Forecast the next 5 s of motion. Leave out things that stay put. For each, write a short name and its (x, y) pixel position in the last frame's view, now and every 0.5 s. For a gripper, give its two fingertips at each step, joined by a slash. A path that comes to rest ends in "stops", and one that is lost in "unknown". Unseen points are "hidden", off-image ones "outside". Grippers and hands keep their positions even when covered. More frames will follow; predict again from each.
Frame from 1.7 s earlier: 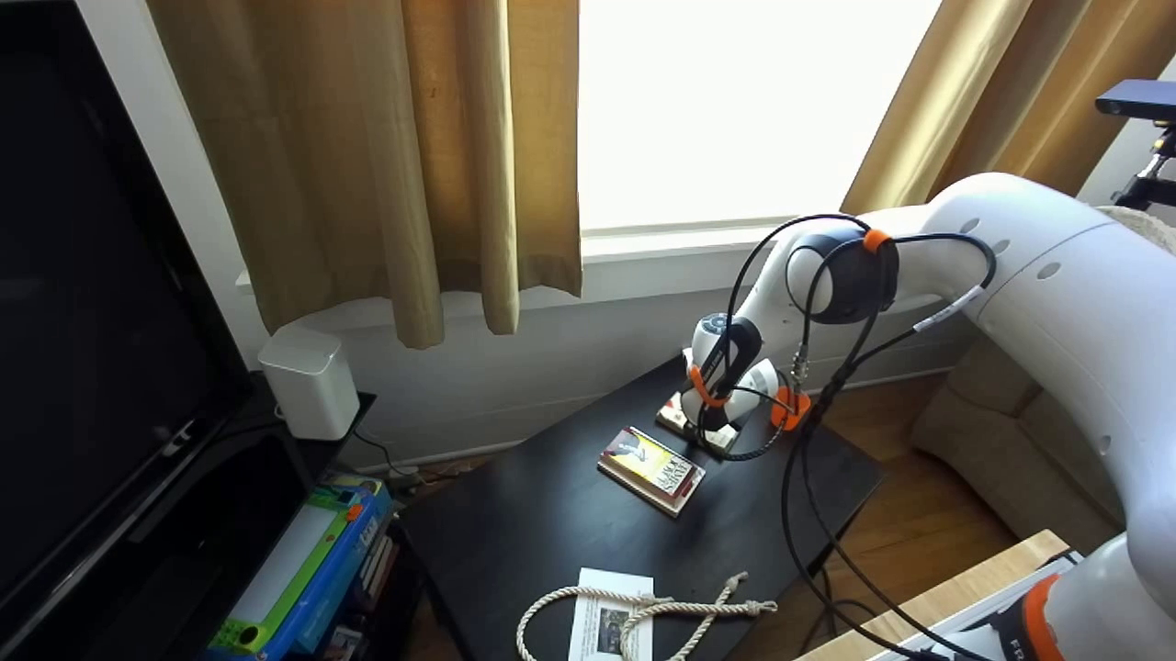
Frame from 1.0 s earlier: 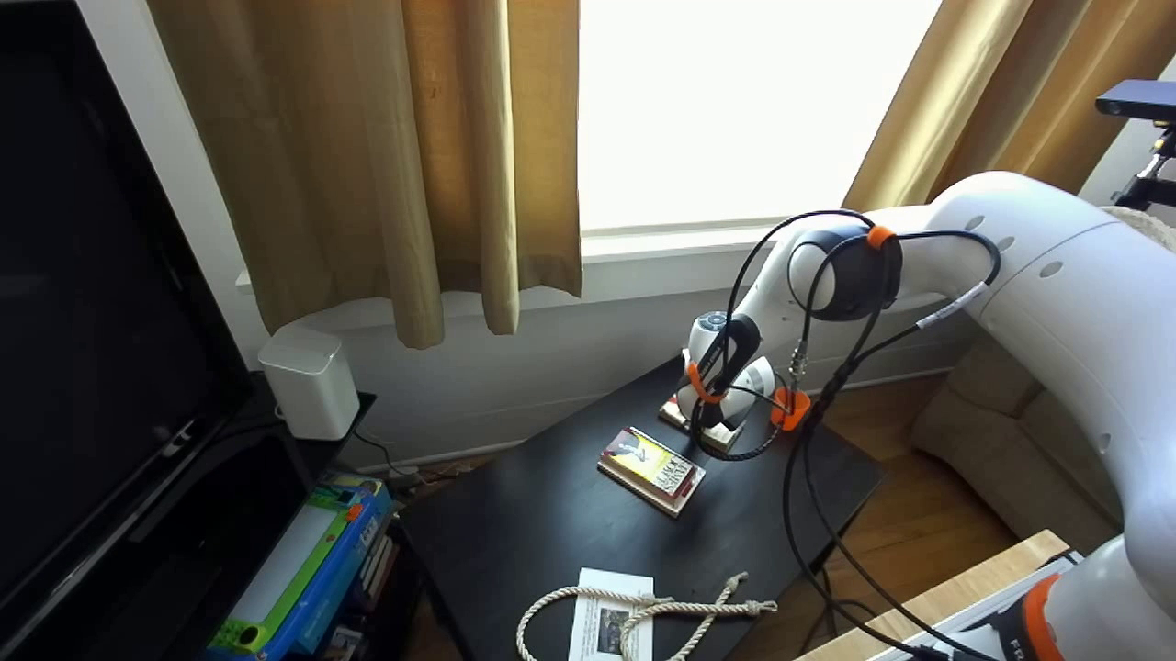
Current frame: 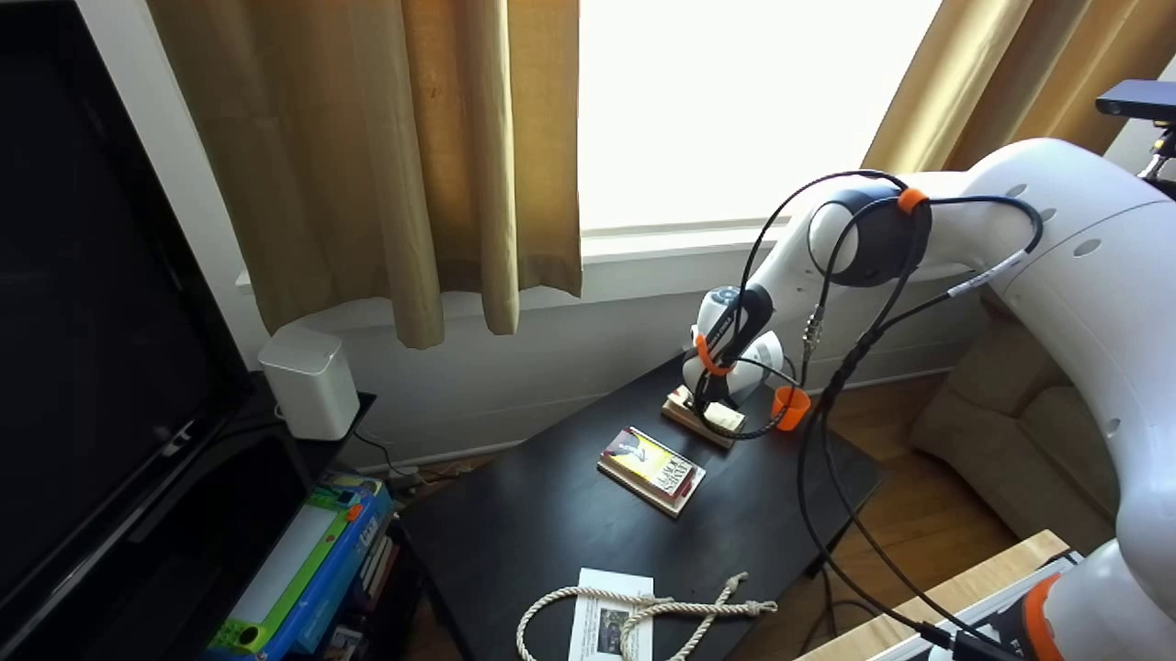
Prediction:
cream paperback book: (704, 417) (704, 417) (704, 418) (704, 418) (705, 419) (708, 419) (711, 419) (711, 416) (707, 407) (699, 396) (687, 380)
gripper: (701, 415)/(700, 415) (701, 408)/(698, 411) (689, 393)/(669, 404) (687, 392)/(659, 405) (687, 395)/(661, 407) (682, 400)/(672, 404) (678, 401)/(678, 401) (682, 396)/(681, 396) (690, 375)/(690, 375) (697, 353)/(697, 353) (695, 333)/(695, 333)

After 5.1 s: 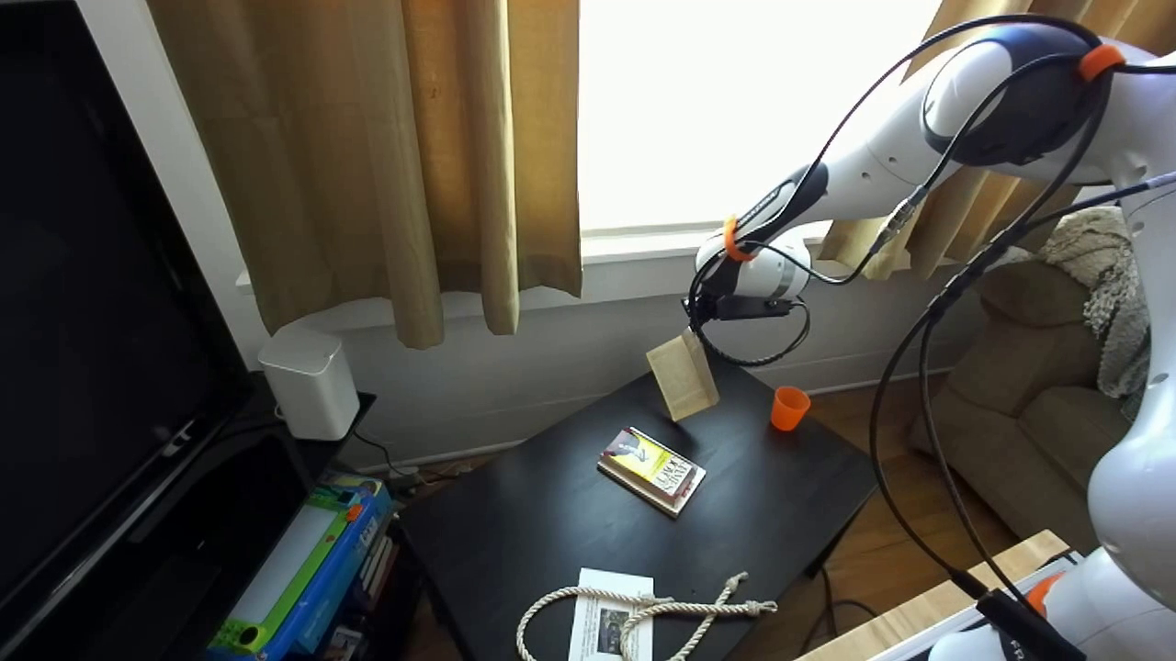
cream paperback book: (684, 375) (683, 368) (682, 382) (678, 408) (680, 427) (675, 434) (669, 441) (663, 446) (657, 447) stops
gripper: (694, 329)/(694, 329) (694, 318)/(693, 318) (689, 328)/(688, 328) (678, 350)/(678, 350) (672, 368)/(672, 368) (665, 376)/(665, 376) (658, 381)/(657, 381) (652, 396)/(652, 396) (646, 396)/(645, 396) (638, 396)/(638, 396) (637, 402)/(637, 402)

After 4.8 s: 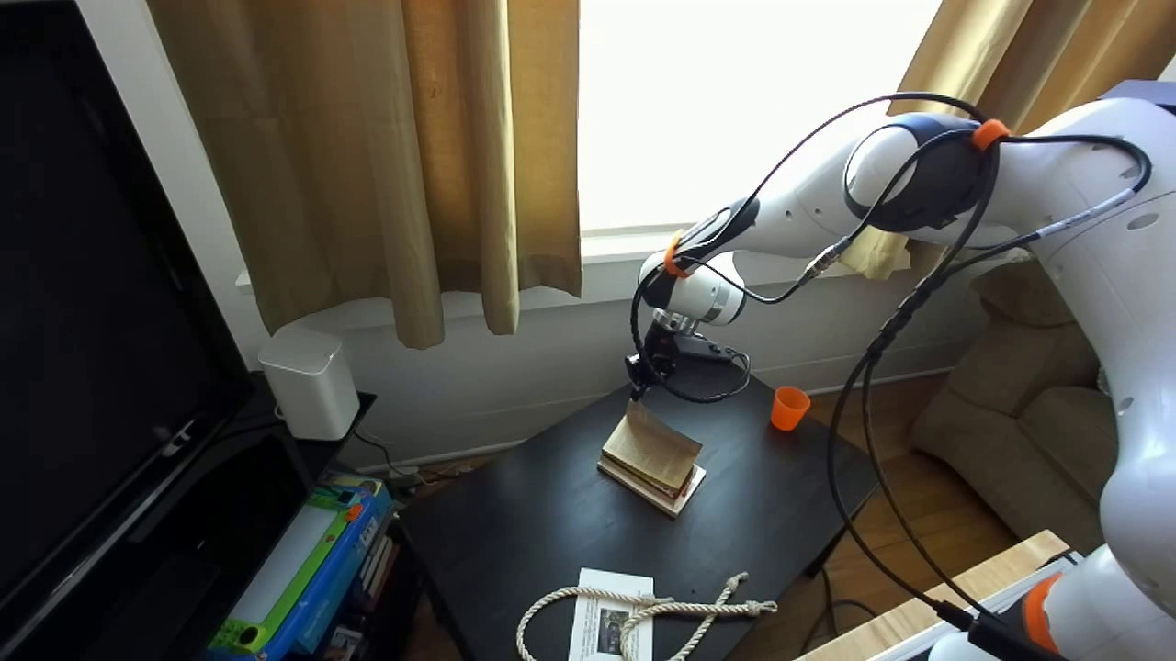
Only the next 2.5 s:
gripper: (638, 400)/(637, 400) (636, 405)/(636, 405) (634, 404)/(633, 404) (640, 403)/(626, 399) (652, 402)/(621, 394) (676, 403)/(643, 400)

